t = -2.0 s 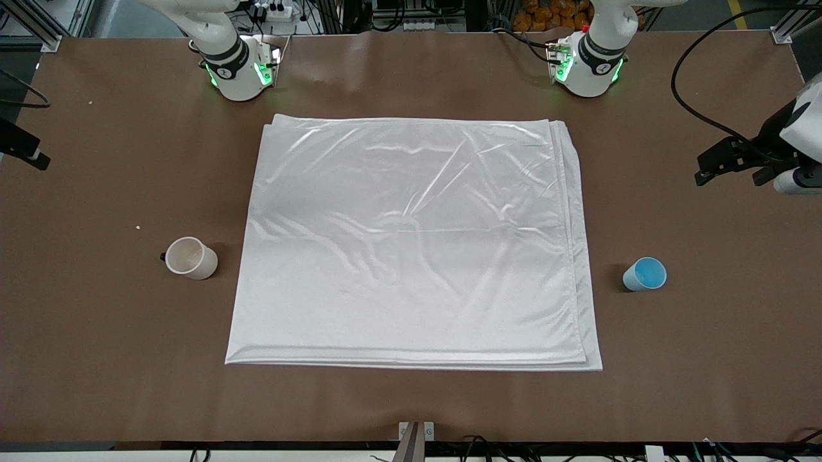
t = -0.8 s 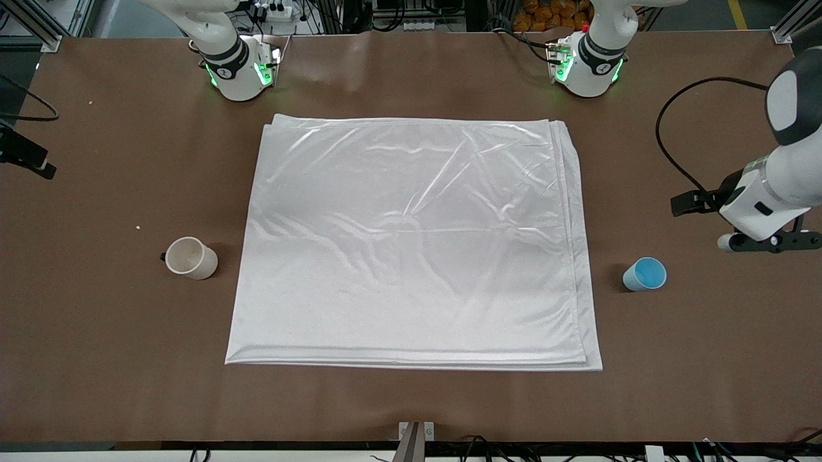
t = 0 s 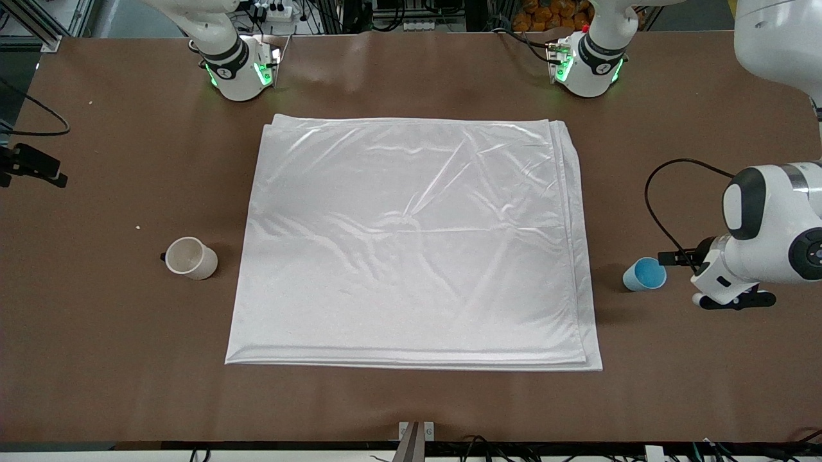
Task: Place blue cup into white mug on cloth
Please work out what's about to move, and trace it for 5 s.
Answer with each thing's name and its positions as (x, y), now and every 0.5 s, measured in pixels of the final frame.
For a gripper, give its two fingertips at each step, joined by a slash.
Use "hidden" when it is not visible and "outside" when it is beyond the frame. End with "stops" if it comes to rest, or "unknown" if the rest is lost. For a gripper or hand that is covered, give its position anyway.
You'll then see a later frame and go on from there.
blue cup: (645, 273) (645, 273) (645, 275) (645, 279) (645, 282) (640, 289) (634, 295) stops
robot's left gripper: (664, 259)/(706, 256) (649, 277)/(687, 274) (644, 280)/(678, 279) (654, 283)/(662, 282) (656, 283)/(659, 283) (660, 290)/(662, 290) (649, 295)/(651, 295) stops
robot's right gripper: (11, 182)/(63, 182) (36, 204)/(85, 192) (64, 232)/(106, 206) (98, 249)/(126, 215) (127, 259)/(144, 224) (142, 268)/(151, 233) (152, 267)/(158, 234) (164, 268)/(168, 236) (171, 267)/(174, 242) (166, 266)/(167, 259) (174, 277)/(175, 270)

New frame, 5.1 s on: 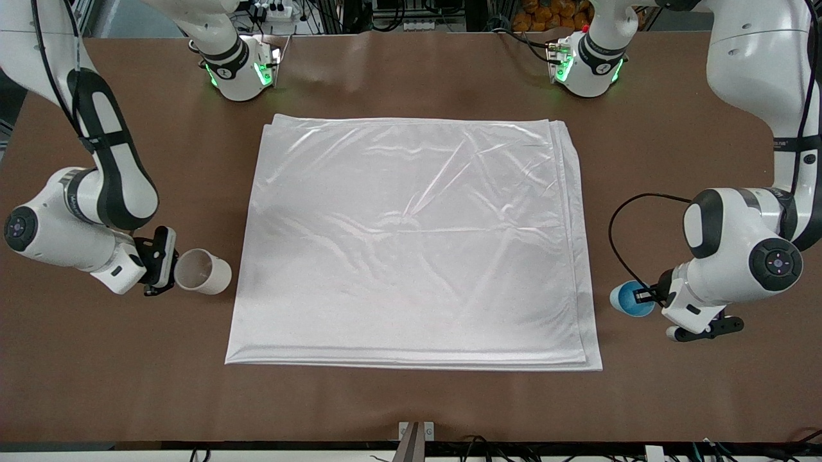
white mug: (202, 272) (266, 267) (336, 250) (380, 236) (393, 232) stops
blue cup: (631, 298) (606, 296) (589, 290) (537, 275) (489, 257) (469, 247) (452, 240) (429, 229) (404, 224) (397, 229) (398, 231)
robot's left gripper: (643, 297)/(645, 297) (614, 295)/(616, 295) (604, 290)/(606, 290) (546, 275)/(548, 274) (494, 253)/(496, 252) (485, 248)/(487, 248) (464, 240)/(466, 240) (442, 227)/(444, 226) (418, 219)/(420, 219) (408, 227)/(410, 227) (407, 234)/(415, 233)
robot's right gripper: (183, 278)/(184, 271) (247, 273)/(248, 265) (313, 256)/(314, 249) (361, 240)/(362, 234) (368, 241)/(368, 235) (374, 238)/(374, 231) (372, 241)/(372, 233) (358, 252)/(362, 220) (298, 238)/(314, 202) (225, 222)/(251, 185) (137, 201)/(175, 165)

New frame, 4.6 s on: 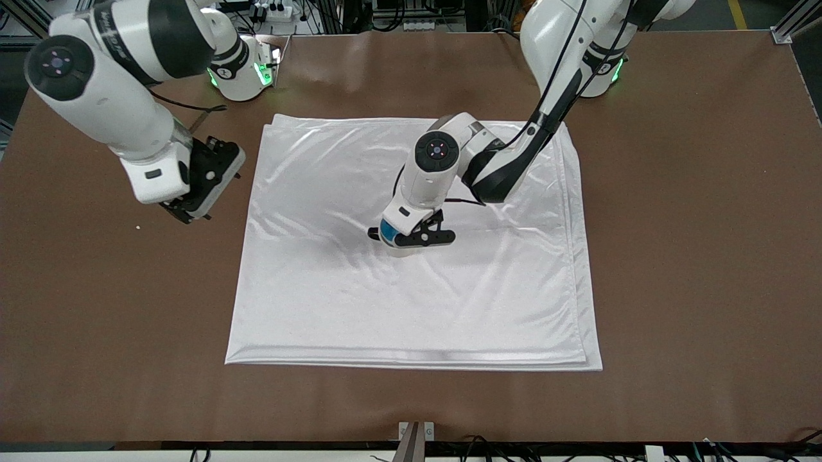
robot's left gripper: (408, 229)/(409, 229) (405, 234)/(418, 234) (402, 245)/(439, 244) (499, 285)/(538, 284) (588, 273)/(628, 272) (631, 220)/(676, 217) (670, 218)/(716, 212) (698, 215)/(747, 205) (703, 203)/(754, 195) (710, 187)/(764, 186) (701, 176)/(754, 178)
robot's right gripper: (207, 215)/(235, 177) (121, 198)/(161, 162) (62, 195)/(112, 162) (55, 191)/(110, 161) (52, 177)/(110, 159) (36, 166)/(91, 165) (23, 160)/(75, 163) (20, 155)/(74, 158) stops

